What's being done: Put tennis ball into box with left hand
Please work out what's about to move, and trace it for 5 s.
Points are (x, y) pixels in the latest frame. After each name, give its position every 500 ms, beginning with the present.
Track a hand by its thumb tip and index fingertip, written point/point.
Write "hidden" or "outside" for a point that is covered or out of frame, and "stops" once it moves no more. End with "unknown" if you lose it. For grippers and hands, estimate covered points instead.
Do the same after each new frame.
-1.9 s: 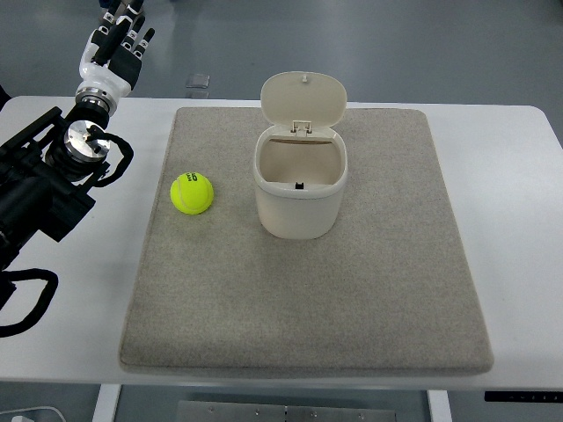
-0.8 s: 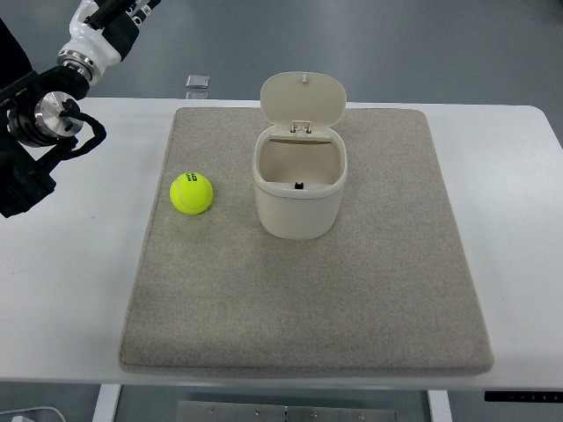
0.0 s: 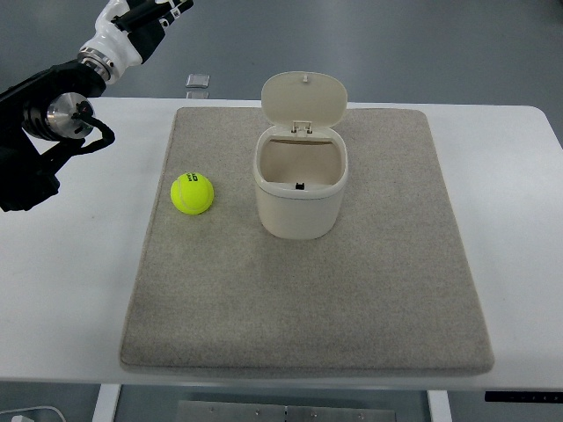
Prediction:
left black and white robot hand: (172, 5)/(151, 0) (211, 22)/(186, 0) (190, 72)/(173, 23) (187, 114)/(182, 61) (183, 156)/(192, 100) (194, 184)/(208, 132) (192, 200)/(210, 148) (187, 209)/(209, 157) (189, 214)/(213, 163) (191, 218)/(215, 168) (193, 218)/(216, 174)

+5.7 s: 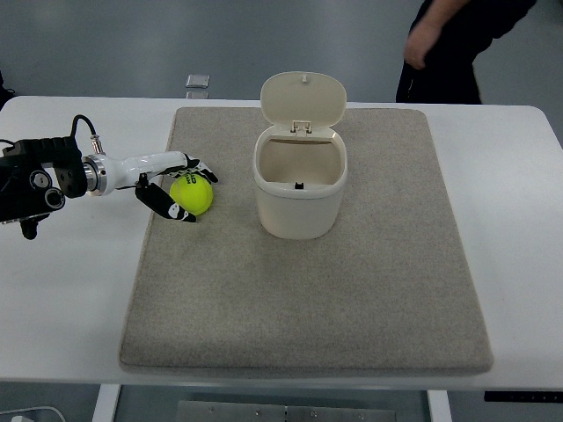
yellow tennis ball: (192, 194) (189, 180) (189, 150) hidden hidden (321, 98) (303, 147) (280, 145) (269, 138) (262, 131) (258, 133)
left black and white robot hand: (196, 220)/(217, 181) (199, 201)/(213, 173) (203, 169)/(212, 141) outside outside (327, 120)/(361, 88) (308, 169)/(339, 140) (287, 167)/(314, 137) (278, 159)/(302, 128) (272, 151)/(293, 121) (267, 146)/(289, 104)

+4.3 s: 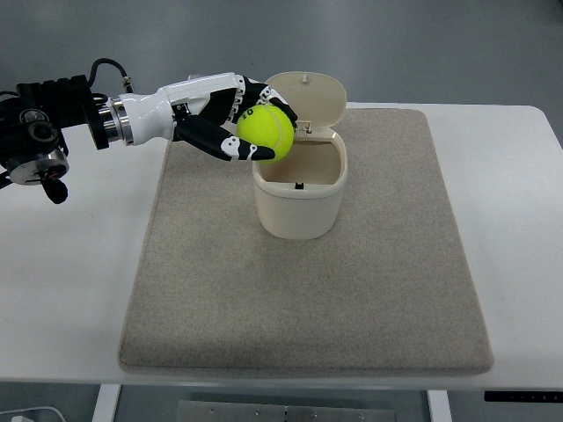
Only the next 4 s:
yellow tennis ball: (265, 134) (257, 126) (259, 145) (316, 189) stops
left black and white robot hand: (274, 155)/(296, 124) (267, 146)/(287, 115) (267, 146)/(293, 86) (267, 149)/(295, 81) (197, 88)/(205, 47) (127, 26)/(115, 13) (100, 14)/(85, 0) (92, 27)/(80, 0) (83, 35)/(73, 3)

